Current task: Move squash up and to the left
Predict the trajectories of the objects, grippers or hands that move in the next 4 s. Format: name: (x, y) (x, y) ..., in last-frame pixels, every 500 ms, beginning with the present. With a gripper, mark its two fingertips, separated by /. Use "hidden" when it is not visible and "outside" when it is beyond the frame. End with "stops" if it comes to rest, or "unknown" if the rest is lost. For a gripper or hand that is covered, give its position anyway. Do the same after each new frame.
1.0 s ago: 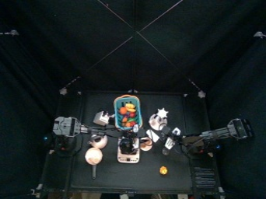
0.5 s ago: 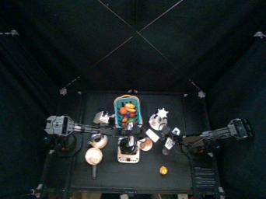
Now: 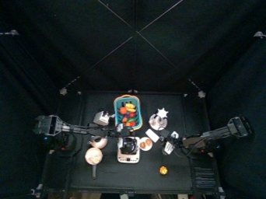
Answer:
small orange squash: (163, 170) (163, 170) (163, 170) (163, 170) (163, 170) (161, 169) (156, 165) (152, 163) (148, 161)
robot's left gripper: (134, 136)/(134, 144) (125, 139)/(124, 147) (123, 139)/(122, 147) (122, 139)/(121, 147) stops
robot's right gripper: (160, 148)/(162, 142) (163, 170)/(164, 163) (162, 176)/(164, 166) (161, 175)/(164, 166) (161, 175)/(163, 167) (157, 172)/(159, 165) (151, 167)/(152, 160) (149, 167)/(149, 160) (148, 168)/(146, 161)

